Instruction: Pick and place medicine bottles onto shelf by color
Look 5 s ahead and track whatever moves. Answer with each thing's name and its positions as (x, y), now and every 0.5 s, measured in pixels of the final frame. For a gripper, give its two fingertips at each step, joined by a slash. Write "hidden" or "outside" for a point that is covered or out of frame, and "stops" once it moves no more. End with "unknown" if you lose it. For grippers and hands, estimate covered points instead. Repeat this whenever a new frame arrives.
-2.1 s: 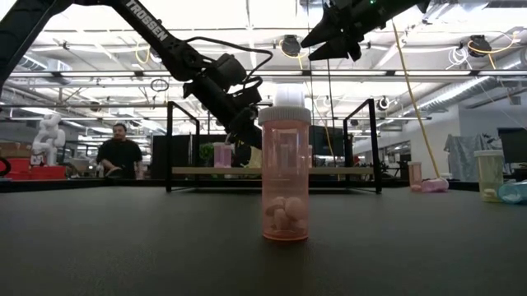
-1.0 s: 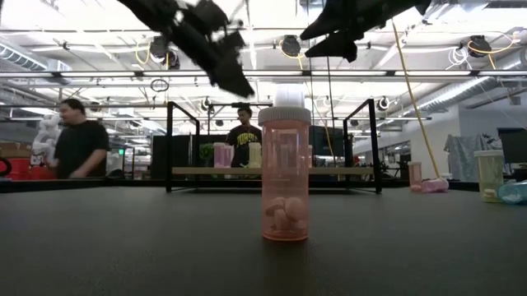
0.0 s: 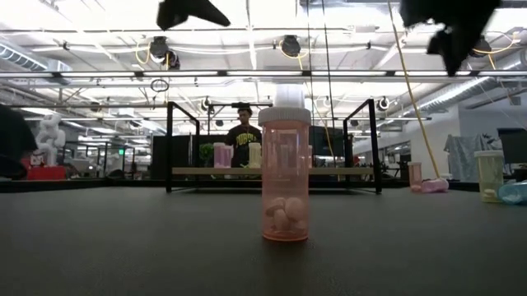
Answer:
robot's left gripper: (229, 23)/outside (168, 22)/outside outside outside outside outside outside outside outside outside outside
robot's right gripper: (465, 63)/(456, 77) (476, 69)/(459, 93) outside outside/(241, 16) outside/(243, 10) outside/(244, 5) outside/(244, 8) outside/(243, 12) outside/(243, 9) stops

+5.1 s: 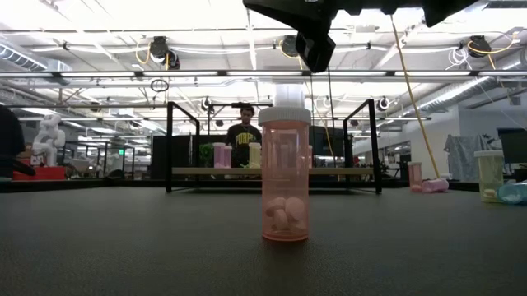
pale green pill bottle: hidden hidden (210, 60) (253, 78) (268, 100) (278, 106) hidden hidden hidden hidden hidden
robot's left gripper: outside outside (169, 59)/(178, 47) (251, 72)/(258, 66) (266, 101)/(272, 96) (280, 102)/(284, 98) (275, 138)/(276, 139) (281, 141)/(282, 142) (282, 144)/(283, 145) (287, 142)/(288, 143) (284, 145)/(285, 146)
robot's right gripper: outside/(245, 4) outside/(308, 2) (385, 5)/(376, 28) (374, 34)/(371, 47) (352, 50)/(359, 60) (350, 52)/(358, 63) (352, 55)/(360, 66) stops

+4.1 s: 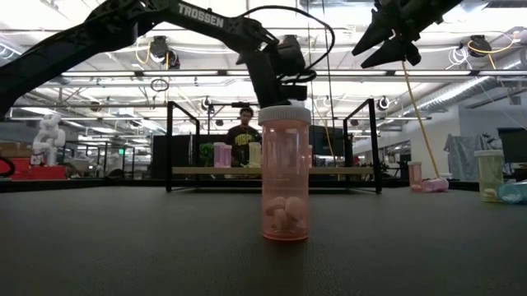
robot's left gripper: (285, 143)/(287, 144) (287, 143)/(288, 144) (285, 145)/(286, 146) (285, 145)/(287, 146) (281, 145)/(284, 146) (278, 95)/(281, 94) (272, 51)/(279, 46) (264, 58)/(270, 52) (265, 57)/(271, 52) (262, 59)/(268, 55) (259, 61)/(266, 57)
robot's right gripper: (353, 56)/(362, 68) (353, 56)/(362, 68) (353, 56)/(362, 68) (353, 56)/(362, 68) (352, 55)/(361, 68) (346, 30)/(352, 44) (403, 97)/(420, 98) (418, 153)/(437, 156) (400, 158)/(422, 162) (405, 169)/(420, 171) (410, 166)/(419, 167)

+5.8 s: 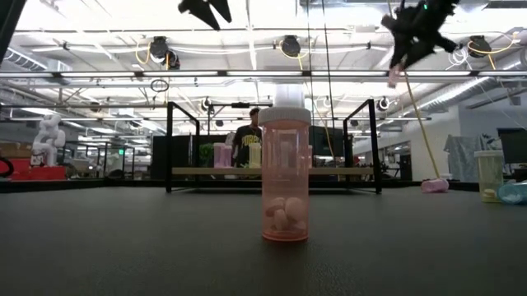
orange pill bottle: (395, 74) (318, 65) (301, 123) (304, 140) (306, 153) stops
robot's left gripper: (220, 31)/(231, 24) (202, 39)/(212, 35) (191, 55)/(200, 54) (183, 83)/(191, 83) (185, 71)/(193, 71) (182, 52)/(193, 50) (183, 51)/(194, 48) (186, 49)/(197, 46) (188, 48)/(199, 45) (194, 45)/(204, 43) (203, 42)/(211, 40)
robot's right gripper: (391, 69)/(398, 72) (319, 57)/(324, 62) (299, 115)/(305, 118) (303, 133)/(308, 134) (302, 147)/(307, 147) (306, 153)/(311, 154) (309, 154)/(314, 154) (308, 126)/(317, 128) (350, 69)/(366, 69) (390, 131)/(409, 130) (426, 176)/(451, 175)

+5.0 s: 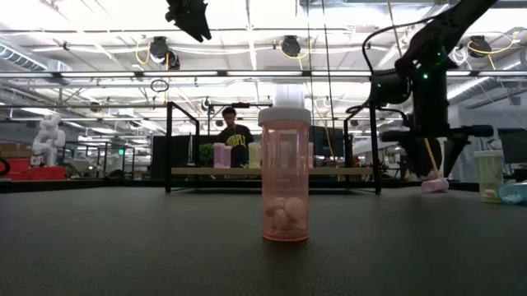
pink pill bottle: (435, 186) (448, 183) (453, 175) (398, 110) (347, 53) (317, 22) (315, 17) (316, 14) (317, 13) (318, 12) (316, 18)
robot's left gripper: (203, 42)/(211, 40) (205, 41)/(211, 39) (205, 41)/(212, 39) (224, 48)/(233, 40) (262, 12)/(268, 1) outside outside (316, 8)/outside (320, 3)/outside (320, 2)/outside (319, 5)/outside
robot's right gripper: (426, 176)/(451, 175) (441, 196)/(466, 196) (447, 181)/(458, 181) (395, 122)/(403, 126) (343, 58)/(346, 61) (309, 31)/(311, 36) (308, 28)/(309, 32) (309, 23)/(310, 27) (311, 19)/(312, 24) (310, 21)/(312, 26) (312, 37)/(316, 44)

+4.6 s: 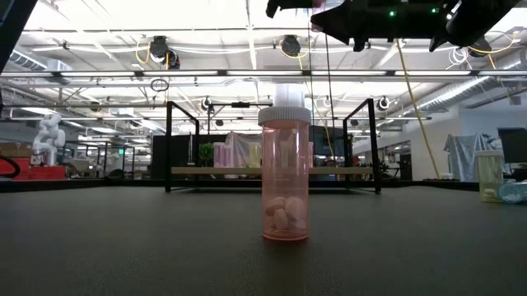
pink pill bottle: (318, 12) (315, 20) (282, 33) (239, 77) (225, 128) (219, 153) (219, 153) (218, 153) (216, 154) stops
robot's left gripper: (321, 2)/outside (318, 4)/outside (278, 18)/(283, 12) (241, 72)/(245, 68) (238, 124)/(239, 120) (226, 142)/(227, 139) (226, 142)/(227, 139) (224, 144)/(226, 141) (219, 144)/(221, 139) (227, 116)/(229, 111) (249, 52)/(253, 47)
robot's right gripper: (310, 21)/(312, 26) (311, 44)/(317, 51) (315, 30)/(323, 42) (328, 23)/(336, 34) (331, 24)/(340, 36) (332, 26)/(341, 37) (332, 26)/(341, 37) (332, 25)/(341, 37) (332, 25)/(341, 38) (333, 51)/(342, 61) (364, 64)/(372, 73)

